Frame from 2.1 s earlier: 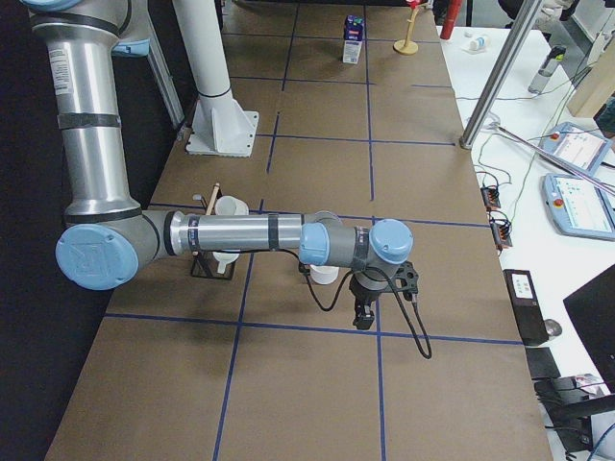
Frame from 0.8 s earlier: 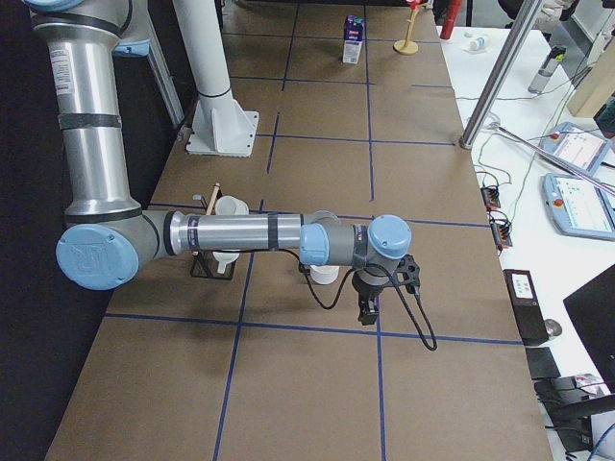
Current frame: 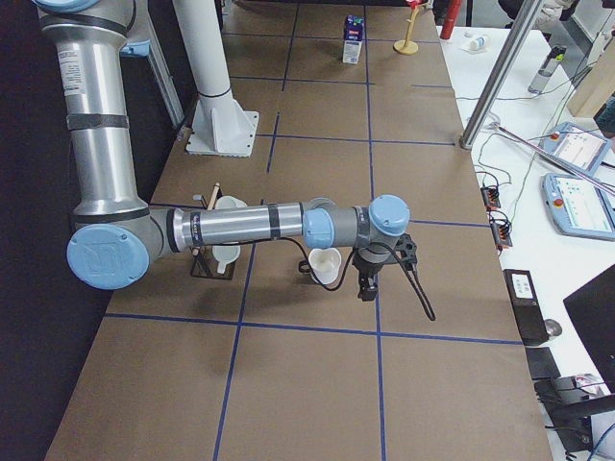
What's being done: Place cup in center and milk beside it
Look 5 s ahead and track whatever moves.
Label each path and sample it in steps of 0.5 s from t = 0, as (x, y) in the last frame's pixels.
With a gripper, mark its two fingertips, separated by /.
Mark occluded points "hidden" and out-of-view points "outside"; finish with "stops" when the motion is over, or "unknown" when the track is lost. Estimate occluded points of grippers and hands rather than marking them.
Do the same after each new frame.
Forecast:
white cup: (324, 265) (324, 265) (325, 262) (327, 253) (337, 196) (355, 146) (366, 136) (363, 136) (361, 137) (360, 137) hidden
robot's left gripper: outside outside outside outside outside outside outside outside outside outside (350, 2)/(348, 10)
robot's right gripper: (355, 266)/(362, 296) (340, 254)/(344, 281) (327, 261)/(330, 283) (327, 269)/(328, 272) (337, 197)/(337, 199) (355, 139)/(354, 140) (364, 138)/(363, 140) (361, 138)/(361, 139) (358, 135)/(356, 139) (368, 123)/(360, 141) (368, 152)/(362, 174)

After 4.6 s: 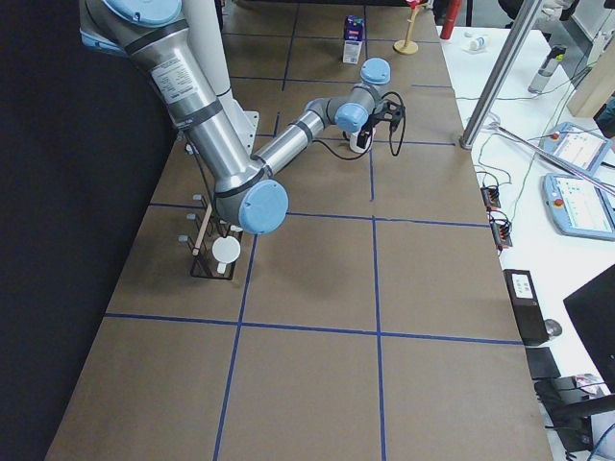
blue and white milk carton: (353, 39) (353, 39) (353, 39) (353, 39) (354, 44) (357, 58) (361, 72) (361, 93) (362, 106) stops
robot's left gripper: outside (349, 7)/(348, 15) (355, 14)/(354, 23) (356, 19)/(355, 28) (355, 23)/(354, 30) (362, 23)/(363, 27) (362, 52)/(364, 56) (365, 78)/(367, 83) (362, 89)/(364, 95) (364, 90)/(365, 97) (369, 60)/(372, 70)
robot's right gripper: (371, 127)/(363, 147) (367, 158)/(361, 180) (366, 162)/(360, 184) (366, 162)/(360, 184) (365, 163)/(359, 185) (364, 162)/(358, 183) (361, 164)/(355, 186) stops

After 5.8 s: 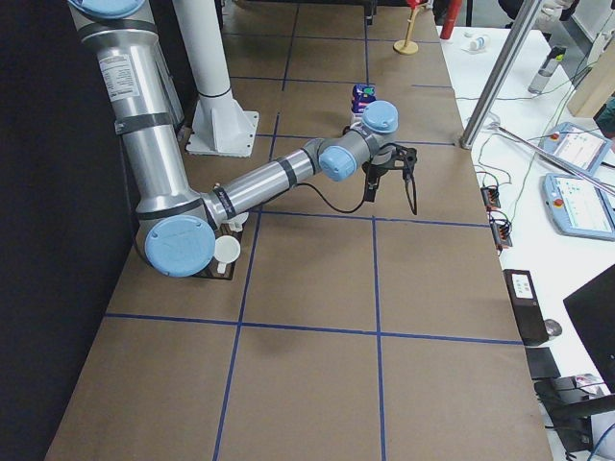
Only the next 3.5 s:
robot's left gripper: (375, 16)/(371, 26) outside outside outside stops
robot's right gripper: (376, 175)/(371, 199) (380, 223)/(381, 253) (359, 259)/(364, 293) (358, 259)/(364, 293) (358, 261)/(364, 294) (356, 262)/(362, 296) (355, 259)/(361, 292) (353, 256)/(360, 289)

